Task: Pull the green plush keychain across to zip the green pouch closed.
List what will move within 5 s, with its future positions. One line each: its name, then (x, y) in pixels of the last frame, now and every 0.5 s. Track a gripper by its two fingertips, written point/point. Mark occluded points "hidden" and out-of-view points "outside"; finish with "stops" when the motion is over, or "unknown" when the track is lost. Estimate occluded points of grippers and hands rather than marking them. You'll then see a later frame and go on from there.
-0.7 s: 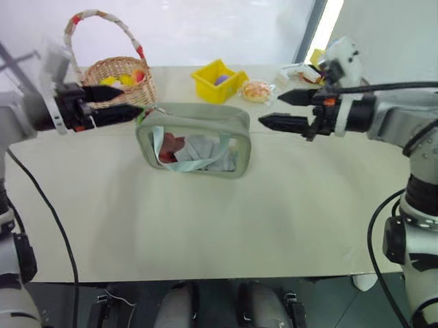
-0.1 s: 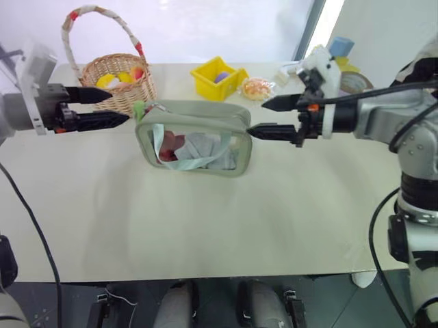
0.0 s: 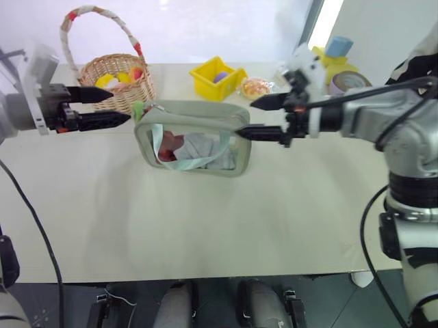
green pouch: (194, 138) (192, 138) (191, 141) (193, 145) (194, 146) (195, 147) (195, 147) stops
green plush keychain: (140, 111) (139, 113) (136, 120) (133, 128) (133, 128) (131, 126) (135, 108) (162, 114) (177, 118) (178, 116) (178, 114)
left gripper: (114, 94)/(131, 116) (113, 100)/(131, 121) (111, 102)/(131, 123) (104, 102)/(124, 122) (106, 109)/(126, 128) (124, 116)/(135, 130) (132, 100)/(133, 107) (133, 91)/(144, 113) (134, 104)/(148, 131) (136, 134)/(143, 148) (140, 138)/(142, 140)
right gripper: (249, 104)/(234, 132) (226, 120)/(218, 136) (213, 130)/(209, 145) (221, 131)/(217, 157) (232, 135)/(228, 156) (232, 141)/(228, 149) (231, 137)/(227, 145) (228, 135)/(224, 143) (227, 134)/(222, 141) (226, 134)/(221, 145) (206, 124)/(202, 142)

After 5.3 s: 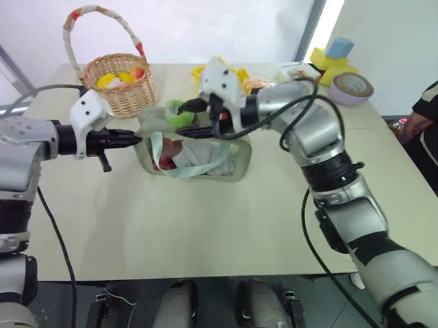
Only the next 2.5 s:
green plush keychain: (179, 114) (181, 111) (218, 117) (272, 133) (268, 146) (255, 146)
left gripper: (142, 138)/(143, 140) (143, 137)/(144, 140) (143, 139)/(144, 141) (144, 141)/(144, 143) (140, 137)/(146, 147) (132, 128)/(149, 152)
right gripper: (178, 108)/(175, 131) (184, 113)/(181, 123) (222, 118)/(219, 124) (275, 131)/(274, 136) (279, 137)/(272, 148) (277, 124)/(261, 147)

